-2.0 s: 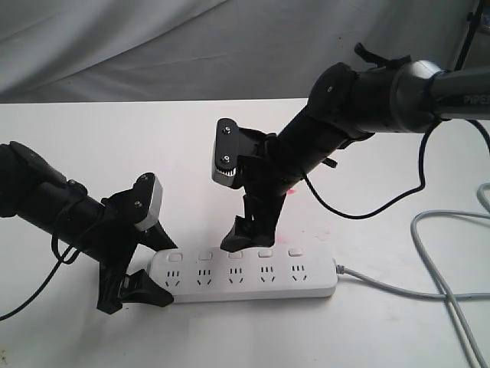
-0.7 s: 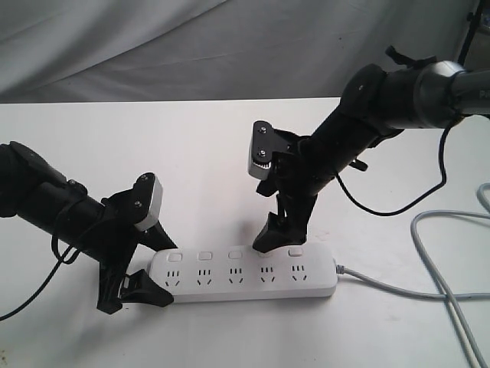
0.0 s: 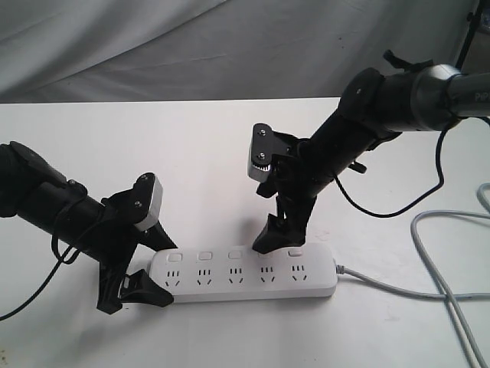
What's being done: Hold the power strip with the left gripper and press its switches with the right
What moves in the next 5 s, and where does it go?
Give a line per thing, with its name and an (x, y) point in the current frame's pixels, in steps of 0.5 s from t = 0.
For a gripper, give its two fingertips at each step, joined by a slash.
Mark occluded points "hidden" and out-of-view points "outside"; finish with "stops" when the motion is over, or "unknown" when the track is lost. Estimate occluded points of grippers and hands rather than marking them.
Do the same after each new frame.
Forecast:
robot's right gripper: (255, 251)/(259, 199) (255, 253)/(259, 200) (259, 252)/(262, 199) (256, 255)/(259, 200) (248, 230)/(256, 173) (246, 226)/(255, 169) (272, 231)/(283, 177) (284, 233)/(296, 181) (285, 245)/(297, 193) (287, 254)/(300, 204) (287, 253)/(300, 202)

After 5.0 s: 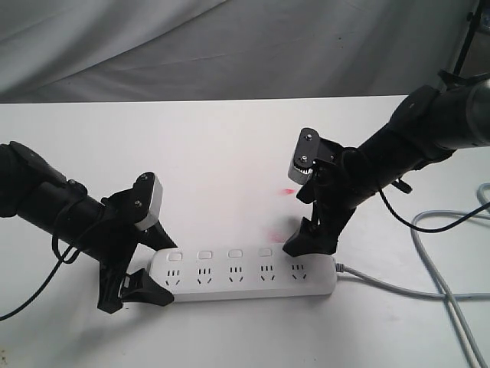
robot's right gripper: (287, 253)/(300, 202) (286, 250)/(300, 200) (286, 250)/(300, 200) (284, 241)/(299, 191) (289, 249)/(305, 200) (289, 249)/(306, 201) (280, 208)/(298, 154) (278, 176)/(293, 139) (278, 151)/(281, 135) (278, 136)/(282, 121) (298, 76)/(309, 63)

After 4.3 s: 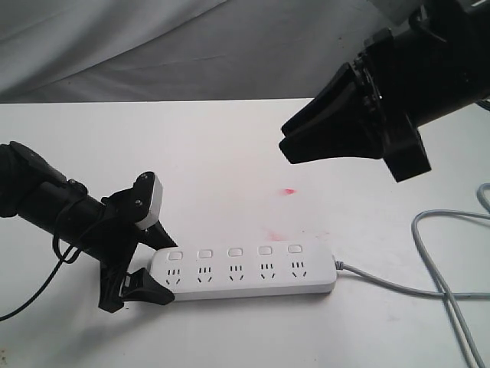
robot's right gripper: (278, 154)/(281, 138) (285, 111)/(293, 96) (356, 15)/(372, 1) outside outside outside outside outside stops

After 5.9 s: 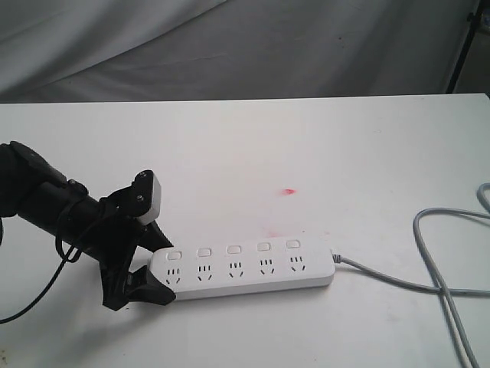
robot's left gripper: (171, 254)/(172, 300) (167, 257)/(170, 302) (163, 236)/(166, 284) (159, 186)/(162, 212) (166, 110)/(166, 110) (166, 77)/(166, 77) (132, 64)/(132, 64) outside outside outside outside

